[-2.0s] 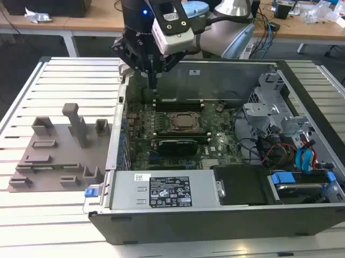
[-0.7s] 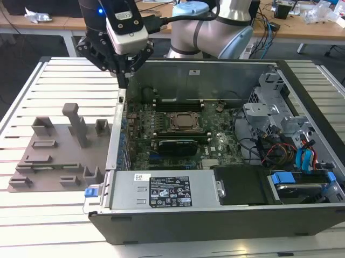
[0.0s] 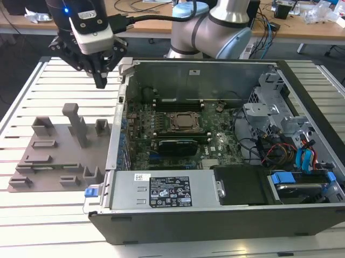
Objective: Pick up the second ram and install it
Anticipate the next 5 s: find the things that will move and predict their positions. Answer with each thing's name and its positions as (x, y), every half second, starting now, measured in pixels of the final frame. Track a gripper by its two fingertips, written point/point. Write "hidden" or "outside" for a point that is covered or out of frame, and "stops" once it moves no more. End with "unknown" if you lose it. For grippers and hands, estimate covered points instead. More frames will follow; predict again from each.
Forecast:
gripper: (106, 86)/(106, 86) (93, 86)/(92, 86) (81, 86)/(81, 86) (71, 86)/(71, 86) (61, 86)/(61, 86) (49, 89)/(49, 89) (42, 91)/(42, 91) (36, 93)/(36, 93) (27, 95)/(27, 95) (20, 97)/(20, 97) (21, 102)/(21, 102)

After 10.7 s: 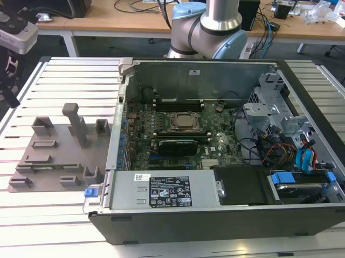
gripper: (18, 104)/(18, 104) (17, 104)/(17, 104) (17, 104)/(16, 104) (16, 105)/(16, 105) (16, 105)/(16, 105) (16, 105)/(15, 105) (17, 104)/(15, 106) (20, 102)/(15, 110) (25, 107)/(20, 115) (28, 112)/(23, 119) (31, 116)/(26, 123)

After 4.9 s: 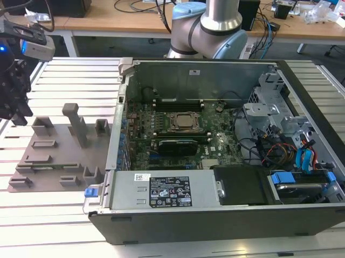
gripper: (30, 115)/(26, 123) (32, 118)/(28, 125) (33, 120)/(29, 128) (35, 123)/(31, 130) (36, 124)/(32, 132) (37, 126)/(33, 134) (39, 128)/(35, 136) (39, 130)/(36, 137) (40, 131)/(37, 139) (41, 133)/(37, 140) (42, 134)/(39, 141)

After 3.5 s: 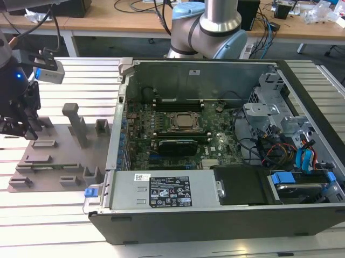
gripper: (39, 130)/(36, 137) (40, 131)/(37, 139) (41, 133)/(37, 140) (42, 134)/(39, 141) (43, 136)/(40, 143) (44, 137)/(40, 144) (45, 138)/(41, 146) (45, 139)/(42, 146) (46, 140)/(43, 148) (47, 142)/(43, 149) (45, 147)/(42, 154)

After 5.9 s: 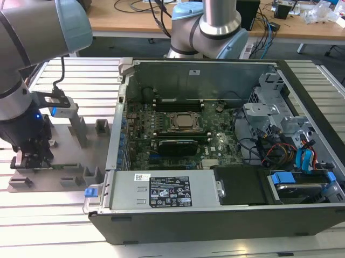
green RAM stick: (49, 167) (49, 167) (49, 167) (49, 167) (49, 167) (47, 166) (46, 164) (43, 160) (40, 156) (37, 153) (35, 149)
gripper: (50, 157)/(48, 165) (53, 160)/(51, 168) (52, 162)/(50, 170) (52, 164)/(51, 168) (52, 166)/(51, 167) (52, 166)/(51, 167) (49, 162)/(49, 163) (46, 158)/(46, 159) (44, 155)/(43, 156) (41, 150)/(40, 152) (39, 147)/(38, 148)

